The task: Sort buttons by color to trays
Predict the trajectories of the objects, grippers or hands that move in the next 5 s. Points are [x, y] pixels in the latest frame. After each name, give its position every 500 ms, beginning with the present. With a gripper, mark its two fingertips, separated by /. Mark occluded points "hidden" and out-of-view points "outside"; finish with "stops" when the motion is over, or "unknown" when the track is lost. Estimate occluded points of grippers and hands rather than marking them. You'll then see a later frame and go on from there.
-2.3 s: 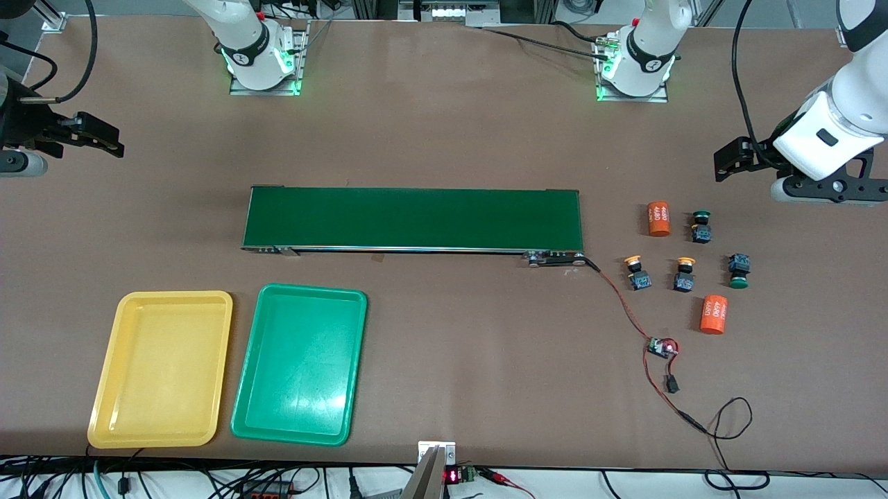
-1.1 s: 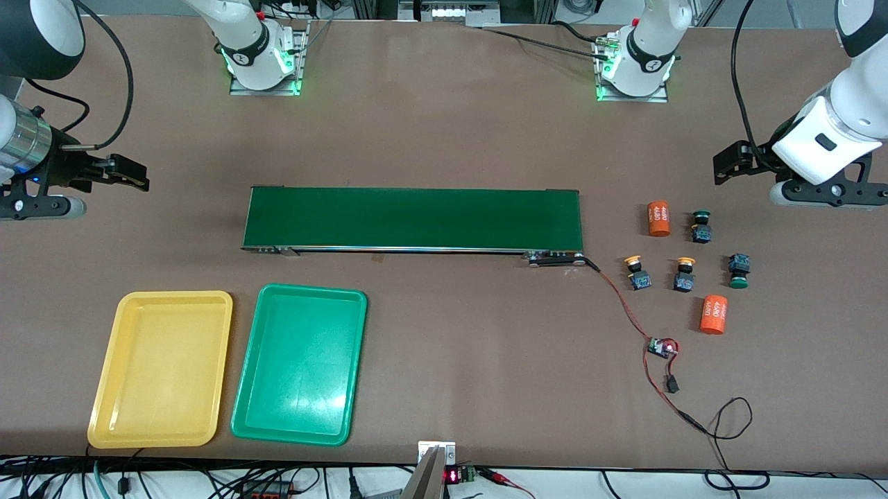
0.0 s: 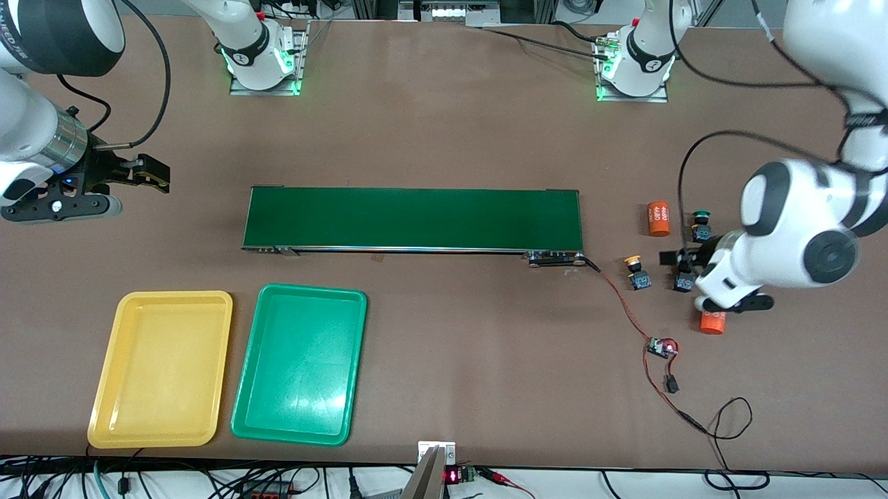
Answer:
yellow push button: [637, 272] [637, 272] [637, 271] [629, 267] [588, 226] [538, 217] [531, 213] [524, 213] [515, 213] [507, 213] [499, 213]
robot's left gripper: [663, 258]/[704, 255] [633, 282]/[671, 278] [630, 281]/[652, 279] [624, 277]/[641, 275] [582, 235]/[600, 237] [536, 224]/[553, 225] [531, 225]/[568, 224] [606, 258]/[648, 249] [660, 275]/[704, 278] [696, 298]/[738, 305] [697, 313]/[732, 323]
robot's right gripper: [109, 193]/[164, 189] [107, 193]/[161, 190] [111, 193]/[164, 189] [113, 192]/[166, 188] [114, 192]/[167, 188] [115, 192]/[168, 188] [113, 192]/[166, 188] [113, 192]/[166, 189] [121, 183]/[172, 179] [149, 182]/[198, 176] [232, 170]/[278, 169]

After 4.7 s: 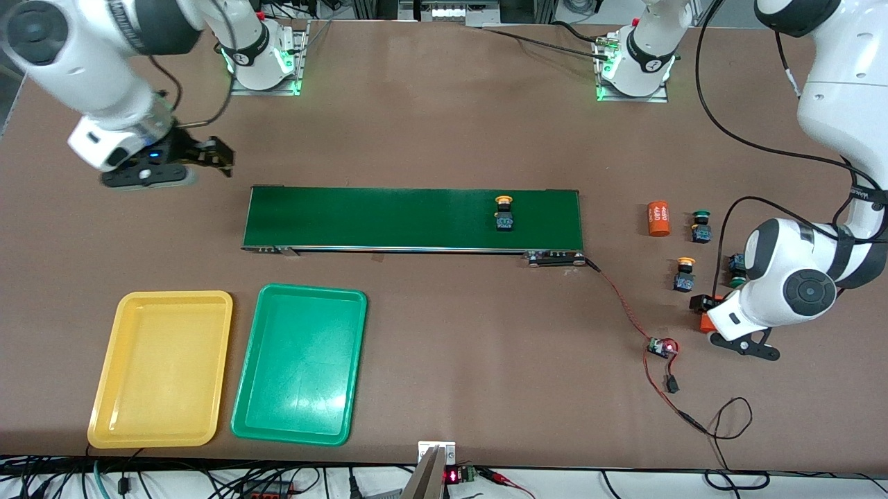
yellow push button: [504, 213] [496, 213] [486, 213] [479, 213] [471, 213] [462, 212] [454, 212] [446, 212] [438, 212] [429, 212] [421, 212]
orange cylinder: [713, 315] [713, 315] [701, 307] [659, 285] [592, 244] [555, 220] [545, 216] [538, 215] [528, 215] [519, 215] [511, 215]
robot's left gripper: [698, 309]/[738, 319] [699, 314]/[723, 321] [694, 307]/[716, 314] [658, 276]/[671, 296] [595, 232]/[594, 254] [552, 211]/[550, 230] [550, 199]/[547, 230] [577, 201]/[580, 241] [631, 237]/[661, 269] [679, 267]/[717, 283] [672, 283]/[709, 298]
robot's right gripper: [179, 178]/[226, 174] [260, 171]/[305, 170] [292, 180]/[334, 182] [305, 186]/[347, 188] [329, 192]/[371, 195] [334, 197]/[375, 201] [332, 197]/[373, 202] [336, 196]/[377, 199] [365, 195]/[404, 197] [381, 199]/[419, 200] [388, 209]/[426, 208]

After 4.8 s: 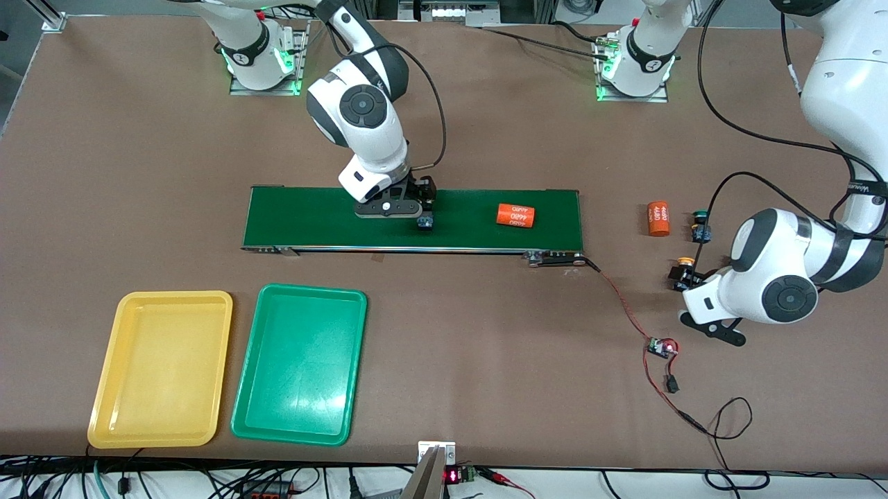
yellow push button: [425, 212] [417, 212] hidden hidden hidden hidden [166, 286] [136, 313] [130, 322] [131, 328] [137, 330]
orange cylinder: [515, 215] [507, 215] [498, 215] [489, 215] [480, 215] [472, 215] [464, 215] [455, 215] [446, 215] [439, 215] [431, 214]
yellow push button: [684, 274] [684, 274] [684, 274] [681, 274] [666, 269] [604, 233] [561, 214] [540, 213] [534, 212] [527, 212] [518, 212]
robot's left gripper: [677, 277]/[715, 292] [670, 281]/[707, 294] [661, 277]/[696, 285] [665, 279]/[689, 285] [655, 279]/[671, 283] [597, 241]/[615, 244] [535, 220]/[552, 222] [525, 222]/[557, 222] [549, 231]/[590, 228] [608, 252]/[650, 251] [649, 260]/[691, 264]
robot's right gripper: [384, 205]/[423, 204] [390, 210]/[427, 210] [389, 212]/[424, 212] [388, 226]/[404, 226] [331, 251]/[350, 251] [226, 272]/[247, 272] [144, 291]/[165, 290] [131, 317]/[151, 315] [125, 331]/[145, 328] [123, 336]/[142, 333] [126, 338]/[145, 335]

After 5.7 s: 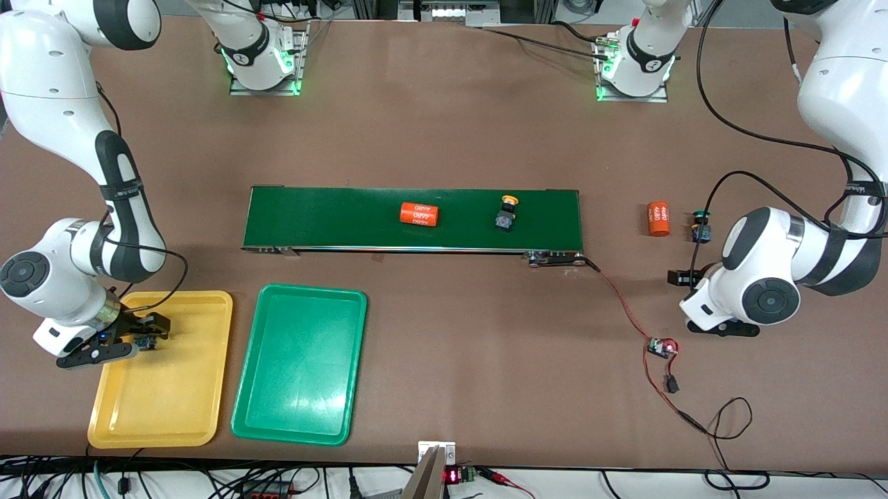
orange cylinder: [419, 213] [411, 213] [403, 213] [396, 213] [389, 213] [382, 213] [373, 213] [365, 213] [357, 213] [349, 213] [340, 212]
yellow push button: [506, 212] [498, 212] [491, 212] [484, 212] [476, 212] [469, 212] [460, 212] [452, 212] [444, 212] [436, 212] [427, 212]
green push button: hidden [738, 270] [738, 270] [738, 270] [727, 269] [695, 265] [604, 239] [527, 219] [512, 216] [500, 215] [493, 215]
robot's left gripper: [679, 274]/[722, 276] [714, 287]/[756, 292] [717, 276]/[757, 282] [714, 265]/[751, 272] [721, 267]/[737, 271] [689, 262]/[705, 267] [595, 235]/[610, 238] [523, 213]/[539, 215] [502, 217]/[534, 217] [569, 236]/[608, 230] [644, 224]/[681, 223]
robot's right gripper: [122, 344]/[163, 336] [120, 322]/[165, 317] [142, 282]/[188, 282] [213, 235]/[257, 236] [282, 196]/[326, 198] [336, 182]/[377, 187] [349, 187]/[389, 191] [349, 189]/[389, 194] [351, 192]/[390, 197] [364, 193]/[402, 199] [378, 200]/[416, 205]

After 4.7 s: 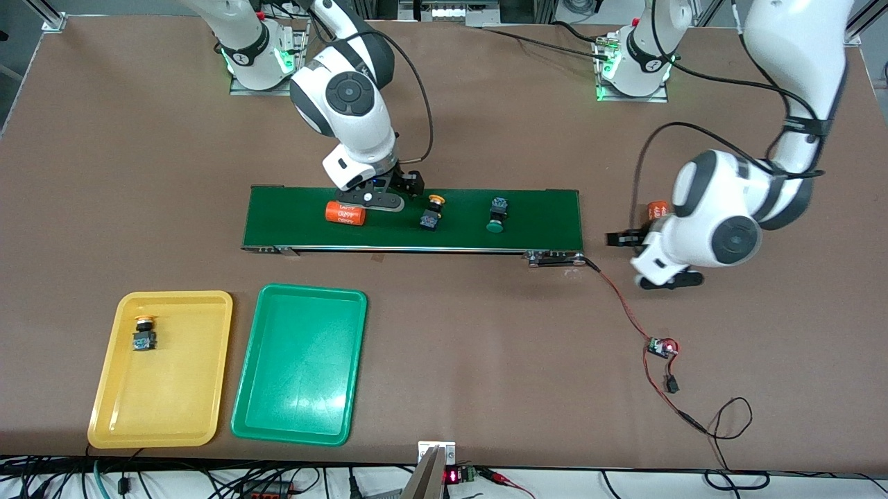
orange cylinder: [346, 212] [336, 212] [328, 212] [320, 212] [312, 212] [304, 212] [295, 212] [287, 212] [278, 212] [269, 211] [261, 211]
yellow push button: [433, 212] [424, 212] [415, 212] [407, 212] [399, 213] [391, 215] hidden [276, 258] [243, 276] [191, 305] [178, 317]
green push button: [497, 215] [489, 215] [480, 215] [472, 215] [464, 215] [456, 215] [448, 215] [439, 214] [431, 213] [421, 213] [412, 213]
orange cylinder: [659, 219] [659, 219] [657, 218] [653, 215] [632, 215] [597, 218] [556, 220] [529, 219] [519, 214] [509, 209] [503, 214]
robot's left gripper: [610, 238]/[648, 234] [641, 215]/[676, 214] [639, 215]/[664, 216] [647, 212]/[666, 214] [613, 208]/[633, 215] [597, 210]/[611, 226] [549, 214]/[552, 234] [540, 209]/[543, 242] [556, 203]/[566, 241] [618, 222]/[647, 254] [678, 228]/[717, 248]
robot's right gripper: [371, 193]/[410, 198] [376, 207]/[414, 212] [381, 204]/[418, 213] [385, 202]/[421, 211] [377, 209]/[412, 218] [380, 219]/[395, 223] [363, 231]/[380, 235] [309, 254]/[327, 255] [218, 284]/[237, 283] [188, 313]/[206, 311] [169, 328]/[188, 325]

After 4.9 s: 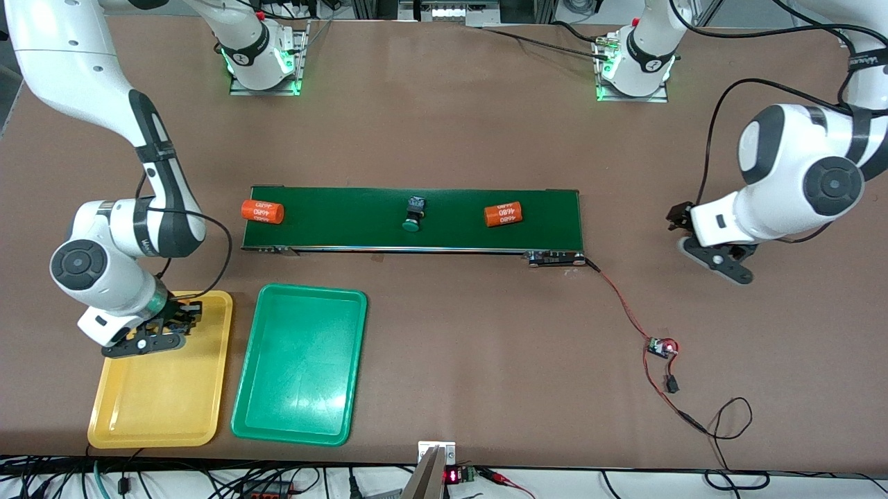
orange cylinder: [262, 211] [253, 211] [244, 213] [229, 213] [216, 205] [216, 205] [216, 205] hidden hidden hidden [216, 205]
green push button: [413, 213] [406, 213] [398, 213] [390, 213] [382, 213] [375, 213] [368, 213] [359, 213] [351, 213] [343, 212] [339, 212]
orange cylinder: [504, 213] [496, 218] [488, 216] [479, 214] [472, 215] [465, 215] [457, 215] [450, 215] [442, 215] [434, 215] [430, 215]
green push button: hidden [701, 227] [701, 227] [701, 227] [700, 225] [671, 216] [598, 206] [546, 219] [538, 220] [530, 220] [526, 220]
robot's left gripper: [672, 227]/[711, 250] [700, 230]/[740, 239] [698, 233]/[736, 238] [684, 229]/[719, 233] [688, 231]/[704, 233] [667, 216]/[683, 220] [579, 213]/[595, 216] [534, 223]/[550, 225] [545, 210]/[584, 217] [635, 202]/[684, 211] [701, 212]/[757, 219]
robot's right gripper: [173, 326]/[191, 323] [162, 338]/[181, 336] [164, 340]/[182, 337] [155, 342]/[194, 336] [166, 325]/[210, 322] [179, 291]/[223, 290] [221, 249]/[263, 248] [275, 219]/[315, 220] [302, 206]/[340, 212] [314, 205]/[350, 214] [327, 208]/[361, 217]

